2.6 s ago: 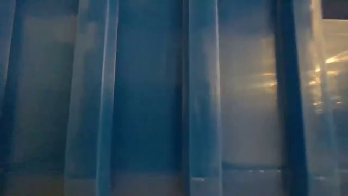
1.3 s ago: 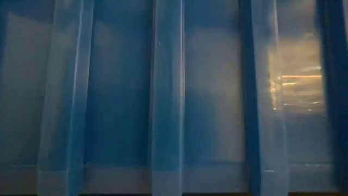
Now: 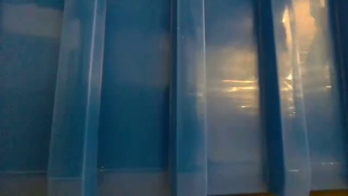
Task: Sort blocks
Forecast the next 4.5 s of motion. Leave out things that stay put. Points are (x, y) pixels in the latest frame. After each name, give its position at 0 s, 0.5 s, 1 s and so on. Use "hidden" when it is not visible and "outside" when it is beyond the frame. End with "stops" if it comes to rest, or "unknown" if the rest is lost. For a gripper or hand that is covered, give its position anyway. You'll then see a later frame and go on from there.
blue plastic crate: (179, 97) (179, 97) (179, 97) (173, 97) (171, 97) (169, 98) (169, 98) (169, 97) (171, 97) (173, 96)

